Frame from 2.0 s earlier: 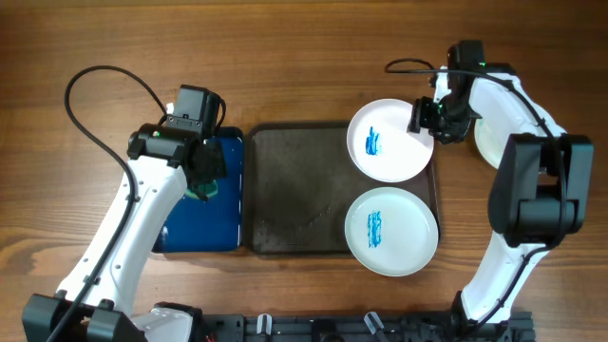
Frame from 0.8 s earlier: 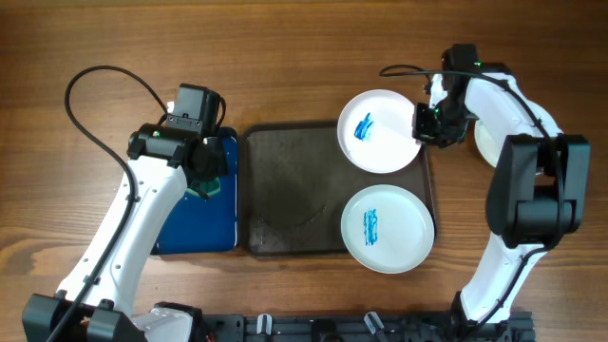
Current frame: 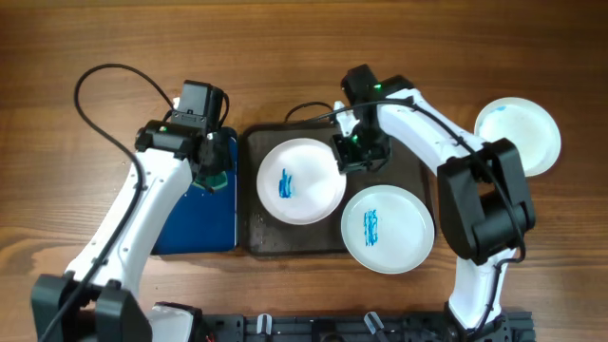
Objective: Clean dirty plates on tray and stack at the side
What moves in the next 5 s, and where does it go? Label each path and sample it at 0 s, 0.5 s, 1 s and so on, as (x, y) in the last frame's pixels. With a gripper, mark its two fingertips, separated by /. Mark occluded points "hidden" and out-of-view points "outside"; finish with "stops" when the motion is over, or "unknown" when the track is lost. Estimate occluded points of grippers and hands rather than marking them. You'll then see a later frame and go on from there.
white plate with blue stain: (301, 181) (298, 181) (296, 181) (298, 177) (303, 165) (297, 166) (294, 167) (295, 168) (297, 171) (297, 174) (295, 177)
green and yellow sponge: (213, 173) (201, 187) (204, 192) (239, 184) (270, 180) (278, 180) (280, 177) (280, 175) (299, 178) (279, 162) (275, 168)
robot's left gripper: (209, 161)/(209, 161) (217, 177)/(217, 177) (194, 192)/(194, 192) (249, 176)/(250, 176) (270, 178)/(271, 178) (279, 167)/(280, 167) (304, 168)/(305, 168) (267, 175)/(268, 175) (319, 186)/(320, 186) (269, 163)/(269, 163) (326, 195)/(326, 195)
robot's right gripper: (340, 171)/(341, 171) (337, 171)/(337, 171) (337, 171)/(337, 171) (337, 171)/(337, 171) (343, 161)/(344, 161) (331, 161)/(332, 161) (333, 164)/(333, 164) (333, 166)/(334, 166) (338, 172)/(338, 172) stops

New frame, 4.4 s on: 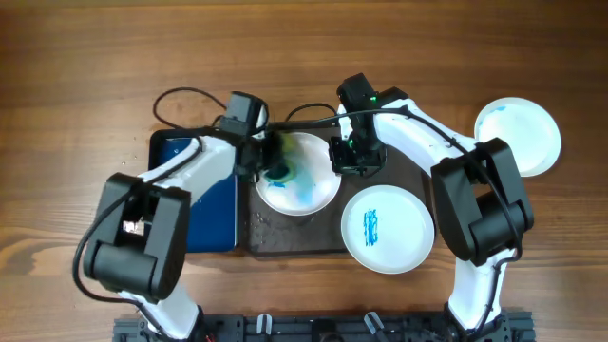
white plate with blue stain: (297, 174) (296, 176) (294, 179) (293, 181) (295, 181) (295, 181) (295, 182) (295, 184) stops
green and yellow sponge: (279, 161) (276, 167) (273, 174) (288, 177) (297, 170) (301, 190) (310, 176) (306, 178) (298, 187) (296, 193) (295, 192)
robot's left gripper: (278, 159)/(278, 159) (316, 193)/(316, 193) (271, 165)/(272, 165) (309, 201)/(309, 201) (297, 165)/(297, 165) (292, 193)/(292, 193) (317, 179)/(318, 179) (278, 161)/(278, 161) (274, 174)/(274, 174) (298, 188)/(298, 188) (296, 188)/(296, 188)

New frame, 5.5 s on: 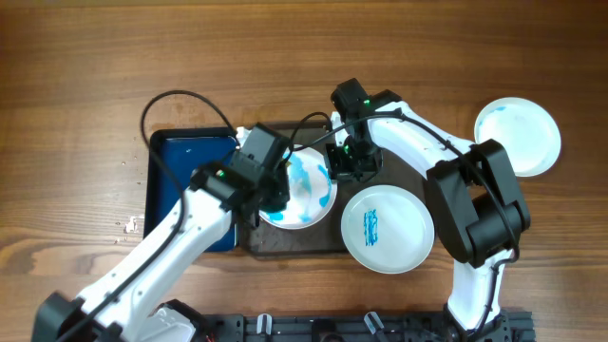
white plate with blue stain: (294, 187) (313, 139) (326, 127) (339, 124) (326, 124) (275, 128) (224, 133) (209, 140) (203, 146) (217, 148) (317, 127)
green and yellow sponge: hidden (219, 200) (219, 202) (219, 203) (205, 201) (168, 192) (132, 183) (110, 183) (91, 184) (84, 184) (123, 175)
robot's left gripper: (271, 183)/(271, 183) (215, 188)/(216, 188) (212, 189)/(212, 189) (211, 191)/(212, 191) (211, 191)/(211, 191) (136, 167)/(136, 167) (118, 172)/(118, 172) (94, 183)/(94, 183) stops
robot's right gripper: (334, 180)/(334, 180) (356, 127)/(356, 127) (375, 115)/(376, 115) (391, 109)/(392, 109) (389, 109)/(390, 109) (334, 142)/(334, 142) (261, 104)/(261, 104) (225, 100)/(225, 100) (187, 134)/(187, 133) (187, 127)/(187, 126) (196, 115)/(196, 115)

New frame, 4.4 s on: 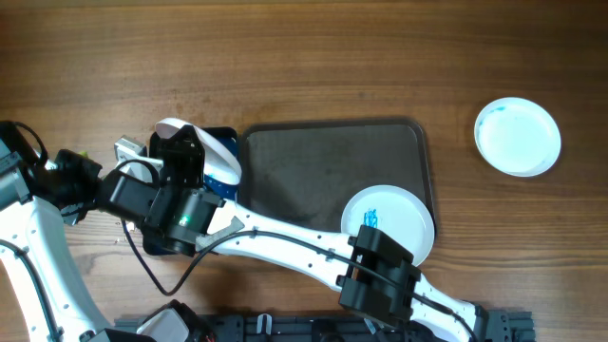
white plate with blue stain: (198, 152) (297, 131) (396, 110) (496, 88) (506, 116) (515, 137) stops
pale green plate with blue stain: (388, 229) (388, 229) (388, 229) (388, 229) (388, 229) (388, 229) (388, 229) (388, 229) (388, 229) (386, 227) (377, 217)
green and yellow sponge: (76, 185) (116, 177) (155, 169) (195, 161) stops
robot's left gripper: (97, 182)/(97, 181) (97, 182)/(97, 182) (112, 175)/(112, 175) (189, 156)/(189, 156) (195, 155)/(195, 154) (195, 156)/(195, 155) stops
robot's right gripper: (187, 127)/(187, 126) (189, 124)/(189, 124) (352, 46)/(352, 46) (550, 98)/(550, 98) (548, 168)/(548, 168) (550, 160)/(551, 162) (517, 138)/(530, 156) (442, 155)/(459, 163) (415, 241)/(434, 250) (409, 261)/(426, 273) (402, 239)/(418, 251)

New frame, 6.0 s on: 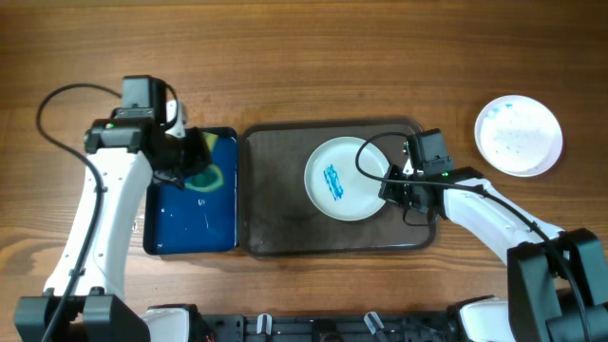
pale green plate with blue stain: (348, 179) (342, 182) (340, 185) (339, 185) stops
green and yellow sponge: (205, 165) (295, 173) (329, 180) (312, 180) (333, 178) (333, 177) (327, 189) (339, 193) (320, 174) (312, 178) (312, 181)
robot's left gripper: (205, 162)/(205, 162) (300, 171)/(300, 171) (351, 182)/(351, 182) (306, 181)/(306, 181) (345, 198)/(345, 198) (325, 165)/(325, 165) (324, 192)/(325, 192) (358, 190)/(358, 190) (311, 172)/(311, 172) (305, 178)/(305, 178) (297, 182)/(297, 182)
robot's right gripper: (386, 191)/(386, 191) (381, 191)/(381, 191) (379, 194)/(379, 194) (378, 195)/(378, 195) (378, 195)/(378, 195) (378, 197)/(378, 197) (378, 198)/(378, 198) (378, 198)/(378, 199) (378, 200)/(378, 200) (378, 200)/(378, 200) (372, 202)/(372, 202)

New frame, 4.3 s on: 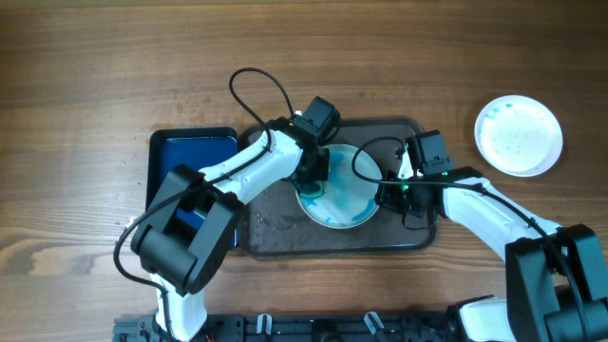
pale green plate with blue stain: (339, 186) (336, 188) (334, 189) (332, 190) (332, 191) (332, 192) (335, 181) (343, 158) (350, 149) (360, 138) (372, 135)
green and yellow sponge: (312, 177) (312, 180) (312, 183) (311, 185) (306, 185) (291, 177) (260, 167) (227, 173) (223, 173) stops
robot's left gripper: (307, 175)/(307, 175) (298, 181)/(299, 181) (297, 182)/(297, 182) (330, 183)/(331, 183) (306, 178)/(306, 178) (294, 164)/(294, 164) (236, 164)/(236, 164) (225, 166)/(225, 166) (217, 165)/(218, 164) stops
robot's right gripper: (378, 199)/(378, 200) (373, 202)/(373, 202) (371, 202)/(372, 202) (371, 202)/(372, 202) (371, 202)/(372, 202) (372, 202)/(372, 202) (380, 192)/(380, 192) (386, 159)/(386, 159) (390, 150)/(390, 150) (410, 135)/(411, 135) (419, 129)/(420, 129)

